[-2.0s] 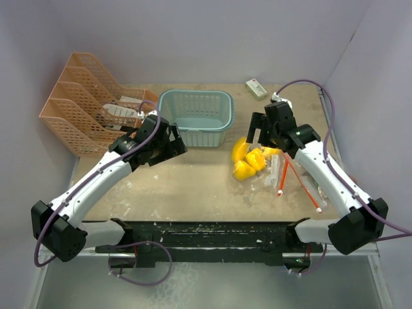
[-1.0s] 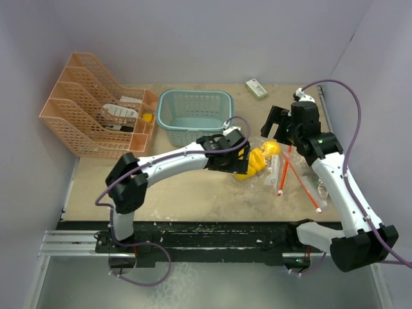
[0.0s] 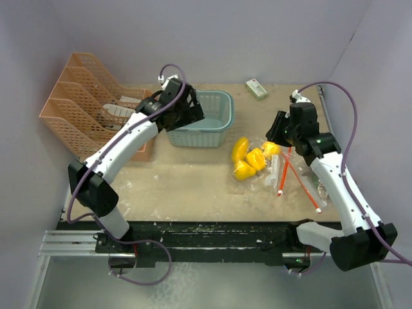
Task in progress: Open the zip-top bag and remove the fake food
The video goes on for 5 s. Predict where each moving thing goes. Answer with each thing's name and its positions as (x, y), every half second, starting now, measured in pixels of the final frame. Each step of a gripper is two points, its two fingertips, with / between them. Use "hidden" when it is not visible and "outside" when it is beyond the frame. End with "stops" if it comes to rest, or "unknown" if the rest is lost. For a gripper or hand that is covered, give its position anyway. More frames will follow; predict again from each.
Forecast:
teal plastic basket: (196, 117) (196, 112) (197, 107) (197, 102) (196, 96) (195, 95) (195, 95) (195, 95) (194, 95) (196, 96) (192, 97)
robot's left gripper: (181, 125)/(202, 117) (189, 133)/(198, 129) (196, 140)/(206, 137) (190, 116)/(201, 113) (188, 108)/(209, 105) (137, 89)/(158, 81) (147, 95)/(164, 89) (153, 94)/(164, 90) (157, 93)/(165, 91) (160, 98)/(165, 96) (158, 98)/(162, 96)
robot's right gripper: (268, 134)/(274, 136) (270, 136)/(273, 137) (273, 137)/(275, 137) (277, 138)/(279, 139) (276, 139)/(279, 139) (275, 139)/(277, 140) stops

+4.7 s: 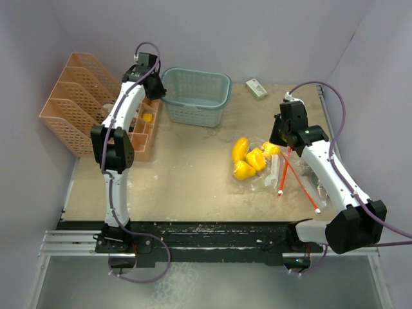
teal plastic basket: (196, 97) (191, 97) (187, 96) (186, 95) stops
zip-top bag with yellow fake food: (259, 165) (259, 165) (259, 165) (259, 165) (259, 165) (259, 165) (259, 165) (258, 164) (257, 157) stops
robot's left gripper: (161, 97)/(164, 96) (155, 99)/(159, 98) (150, 99)/(154, 97) (150, 100)/(153, 98) (150, 98)/(154, 97) (141, 94)/(157, 85) (192, 118)/(212, 114) (216, 147)/(234, 148) (221, 152)/(241, 156) (254, 143)/(276, 150) (255, 150)/(272, 157)
robot's right gripper: (272, 138)/(274, 139) (272, 140)/(274, 140) (272, 141)/(273, 142) (272, 142)/(273, 142) (272, 142)/(273, 142) (266, 133)/(288, 139) (264, 143)/(283, 151) (266, 168)/(275, 172) (271, 149)/(271, 149) (267, 145)/(267, 145) (268, 143)/(268, 143)

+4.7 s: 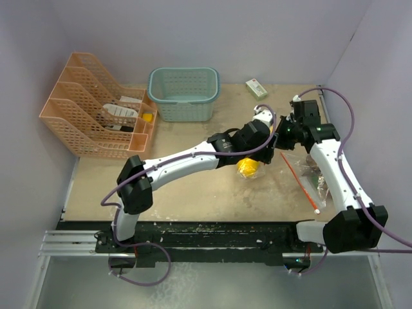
zip-top bag with yellow fake food: (257, 153) (258, 155) (259, 157) (250, 151) (242, 150) (238, 153) (237, 153) (234, 150) (232, 146) (228, 142) (226, 138)
robot's left gripper: (257, 148)/(273, 154) (259, 155)/(269, 160) (269, 159)/(269, 159) (240, 142)/(241, 142) (231, 148)/(231, 148) (220, 143)/(221, 143) (220, 146)/(221, 146) (217, 139)/(222, 145) (198, 114)/(214, 128) (202, 95)/(211, 110) (213, 99)/(213, 107)
robot's right gripper: (268, 143)/(268, 143) (268, 143)/(268, 143) (268, 142)/(268, 142) (278, 117)/(280, 117) (246, 128)/(255, 125) (235, 145)/(246, 137) (236, 148)/(246, 141) (237, 145)/(237, 145) (234, 138)/(234, 138) (231, 130)/(231, 130) (230, 129)/(230, 129)

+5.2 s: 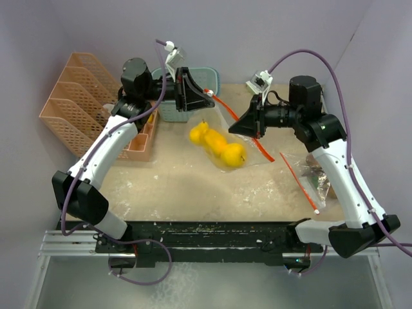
zip-top bag with yellow fake food: (227, 137) (225, 133) (225, 136) (225, 134) (224, 135) (224, 134) (224, 134) (224, 134) (216, 128) (201, 121) (185, 115)
robot's left gripper: (214, 101)/(214, 103) (214, 102)/(214, 102) (219, 109)/(219, 109) (219, 109)/(219, 109) (218, 109)/(218, 109) (218, 109)/(218, 109) (218, 109)/(218, 109) (218, 109)/(218, 109) (217, 106)/(217, 106) (194, 82)/(194, 82) (179, 75)/(179, 75)
robot's right gripper: (229, 128)/(229, 128) (228, 124)/(233, 117) (225, 103)/(230, 97) (212, 106)/(218, 98) (212, 103)/(215, 100) (213, 103)/(219, 98) (212, 105)/(216, 101) (213, 104)/(213, 104) (218, 109)/(218, 109) (224, 123)/(224, 123) (233, 137)/(233, 137)

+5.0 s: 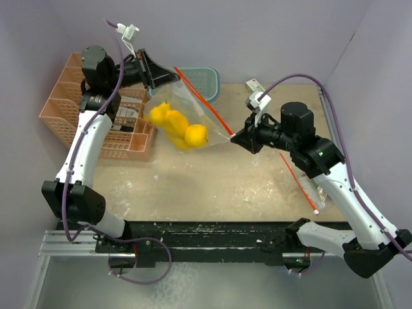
zip-top bag with yellow fake food: (185, 115) (186, 116) (194, 121) (197, 122) (198, 124) (198, 126) (199, 131) (198, 132) (198, 131) (198, 131) (194, 124)
robot's left gripper: (179, 75)/(179, 75) (190, 88)/(190, 88) (195, 92)/(195, 92) (195, 93)/(195, 93) (195, 94)/(195, 94) stops
robot's right gripper: (233, 137)/(233, 137) (222, 122)/(230, 114) (218, 112)/(225, 105) (219, 107)/(227, 100) (219, 105)/(227, 99) (220, 107)/(228, 100) (220, 110)/(227, 103) (216, 110)/(223, 104) (218, 110)/(225, 103) (217, 111)/(224, 104) (215, 112)/(222, 106)

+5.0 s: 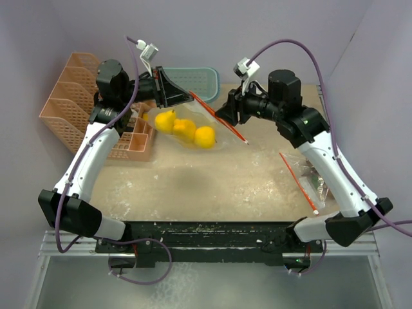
zip-top bag with yellow fake food: (194, 124) (196, 128) (209, 126) (227, 136) (234, 142) (234, 147) (233, 149) (232, 151) (234, 151) (236, 154) (234, 158)
robot's left gripper: (193, 96)/(193, 96) (193, 97)/(193, 97) (186, 96)/(193, 97) (184, 110)/(193, 108) (223, 135)/(230, 134) (220, 138)/(229, 135) (209, 152)/(218, 148) (199, 167)/(207, 163) (213, 151)/(218, 149) (229, 150)/(230, 150) (233, 152)/(239, 151)
robot's right gripper: (216, 112)/(223, 105) (215, 114)/(217, 112) (217, 116)/(217, 116) (230, 127)/(230, 127) (228, 135)/(228, 135) (230, 131)/(230, 131) (231, 133)/(231, 133) (232, 134)/(232, 134) (231, 133)/(231, 133) (230, 136)/(230, 136) (232, 137)/(232, 137)

